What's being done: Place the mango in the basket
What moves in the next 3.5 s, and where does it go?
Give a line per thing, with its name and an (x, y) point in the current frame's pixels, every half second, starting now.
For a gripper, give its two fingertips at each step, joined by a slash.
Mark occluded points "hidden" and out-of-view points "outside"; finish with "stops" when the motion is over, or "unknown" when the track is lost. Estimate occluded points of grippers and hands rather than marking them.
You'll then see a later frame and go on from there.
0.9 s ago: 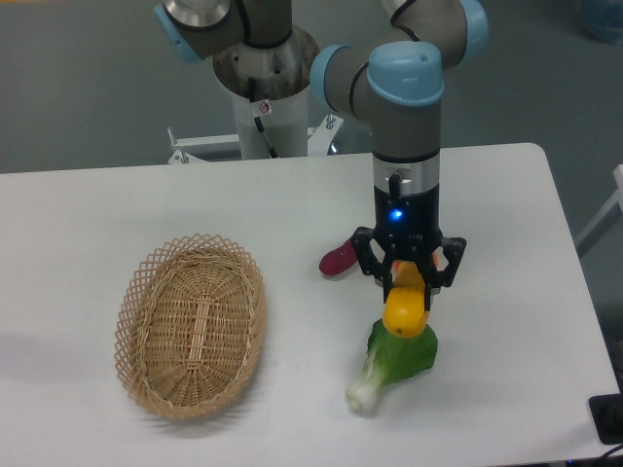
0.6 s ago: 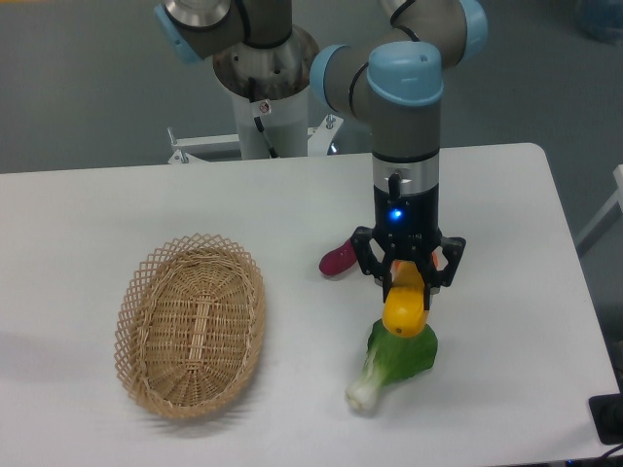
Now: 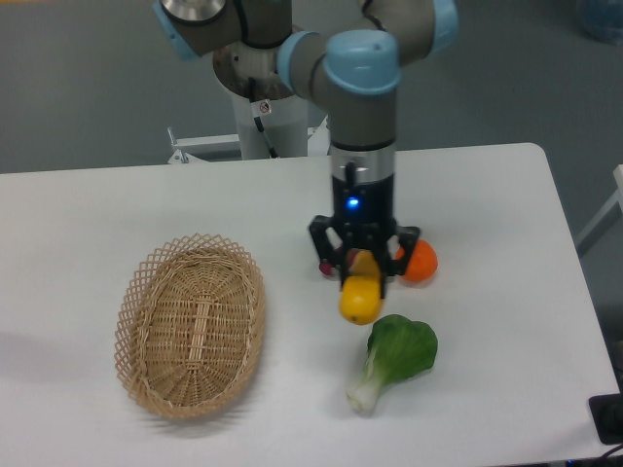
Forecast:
yellow mango: (362, 289) (275, 296) (209, 311) (191, 317) (182, 320) stops
gripper: (382, 293)/(356, 288) (295, 298)/(271, 295) (224, 314)/(201, 310) (201, 326)/(177, 320) (195, 330)/(170, 322) (214, 332)/(166, 319) (222, 332)/(172, 321) (308, 322)/(250, 317)

